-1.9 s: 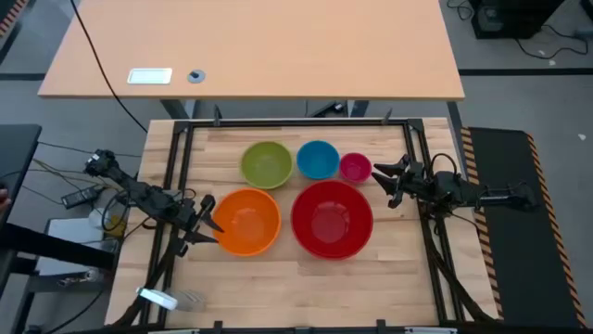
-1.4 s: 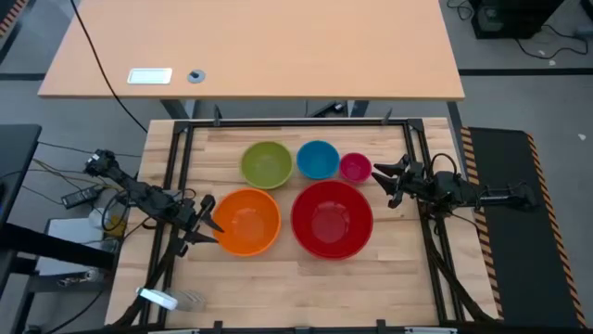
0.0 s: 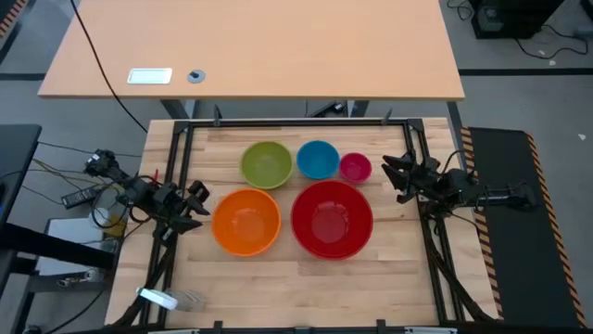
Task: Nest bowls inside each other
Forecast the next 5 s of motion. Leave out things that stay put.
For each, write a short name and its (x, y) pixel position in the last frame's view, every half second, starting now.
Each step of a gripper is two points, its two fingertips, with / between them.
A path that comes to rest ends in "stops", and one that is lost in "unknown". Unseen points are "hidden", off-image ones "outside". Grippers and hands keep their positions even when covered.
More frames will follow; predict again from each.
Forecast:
orange bowl: (246, 222) (246, 222) (246, 222) (246, 222) (247, 220) (248, 219) (250, 213) (258, 186) (292, 202) (325, 219) (333, 225)
robot's left gripper: (209, 215)/(202, 225) (219, 201)/(216, 210) (227, 206)/(225, 215) (228, 213)/(227, 223) (223, 210)/(223, 222) (224, 210)/(223, 224) (225, 205)/(225, 218) (217, 183)/(218, 198) (222, 184)/(224, 198) (240, 191)/(242, 204) (252, 190)/(253, 201)
robot's right gripper: (381, 165)/(382, 156) (382, 164)/(382, 155) (317, 186)/(319, 174) (269, 213)/(271, 200) (269, 248)/(266, 236) (267, 250)/(262, 240) (265, 243)/(264, 241) (270, 219)/(269, 217) (307, 231)/(308, 229) (322, 256)/(323, 253) (327, 259)/(328, 250)

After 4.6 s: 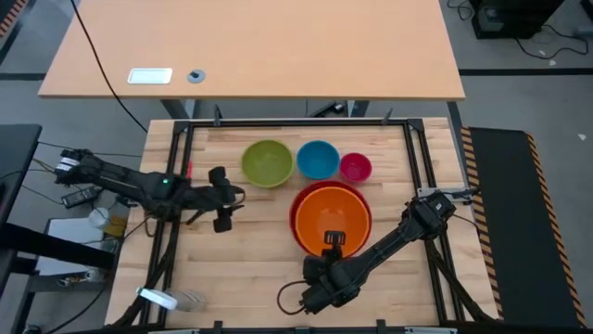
green bowl: (268, 163) (268, 163) (268, 163) (263, 160) (270, 162) (301, 181) (331, 215) (335, 219) stops
robot's left gripper: (242, 193)/(244, 205) (254, 187)/(256, 199) (259, 181)/(260, 193) (261, 176)/(261, 187) (264, 181)/(264, 181) (297, 212)/(297, 212) (319, 237)/(318, 238) (321, 225)/(314, 239) (292, 211)/(290, 223) (273, 201)/(272, 212) (273, 214)/(270, 224)
robot's right gripper: (327, 255)/(327, 253) (328, 260)/(329, 250) (326, 247)/(328, 233) (326, 234)/(329, 222) (330, 232)/(333, 221) (350, 209)/(354, 200) (363, 195)/(368, 186) (361, 197)/(366, 189) (368, 182)/(374, 175) (359, 159)/(366, 154) (334, 149)/(339, 144)

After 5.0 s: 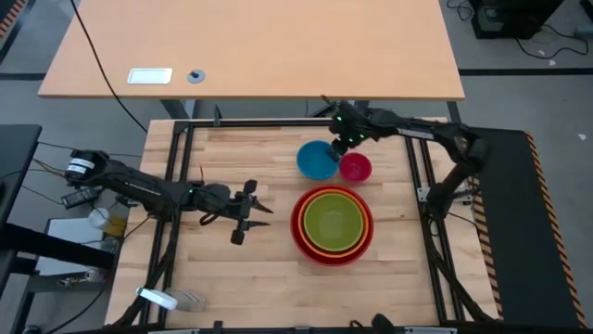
blue bowl: (318, 160) (318, 160) (314, 154) (310, 164) (317, 192) (330, 226) stops
robot's left gripper: (273, 214)/(270, 224) (267, 215)/(265, 225) (267, 215)/(265, 225) (267, 212)/(266, 222) (267, 207)/(267, 217) (269, 199)/(269, 210) stops
robot's right gripper: (334, 149)/(339, 144) (329, 151)/(333, 146) (326, 150)/(327, 149) (314, 137)/(315, 136) (323, 192)/(324, 190) (331, 208)/(332, 205) (335, 201)/(338, 191) (356, 168)/(362, 159) (365, 158)/(373, 151) (369, 167)/(371, 166) (360, 143)/(361, 142)

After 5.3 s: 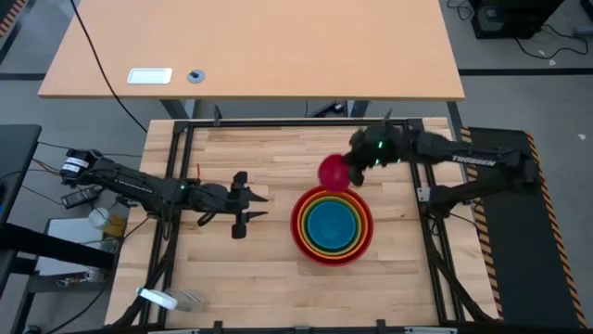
small pink bowl: (335, 173) (327, 218) (326, 226) stops
robot's left gripper: (267, 202)/(267, 212) (268, 203)/(267, 214) (266, 208)/(265, 218) (256, 211)/(254, 221) (242, 188)/(242, 198) (234, 186)/(235, 195) (233, 192)/(232, 201) stops
robot's right gripper: (340, 159)/(341, 157) (327, 210)/(328, 208) (328, 214)/(332, 203) (343, 199)/(349, 186) (357, 192)/(361, 181) (364, 193)/(366, 182) (370, 193)/(370, 180) stops

